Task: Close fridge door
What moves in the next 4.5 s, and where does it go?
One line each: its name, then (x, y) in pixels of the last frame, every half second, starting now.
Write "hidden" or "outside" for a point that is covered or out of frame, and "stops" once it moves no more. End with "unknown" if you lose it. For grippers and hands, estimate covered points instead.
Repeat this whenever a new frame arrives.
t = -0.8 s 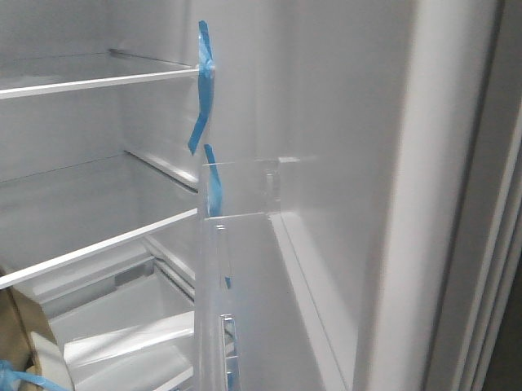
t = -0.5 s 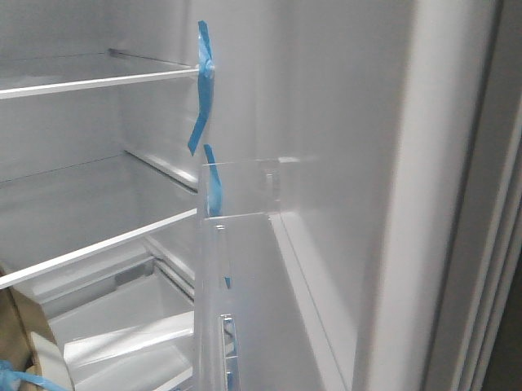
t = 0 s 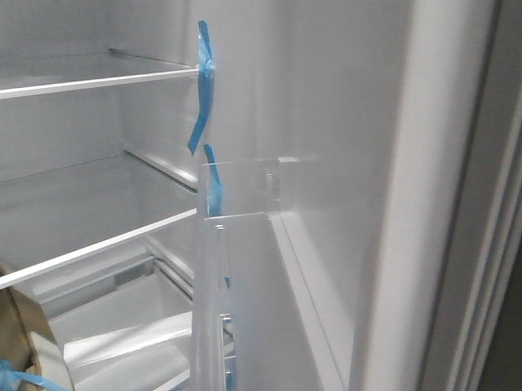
dark gray fridge door: (378, 204) (298, 204) (221, 198) (158, 194) stops

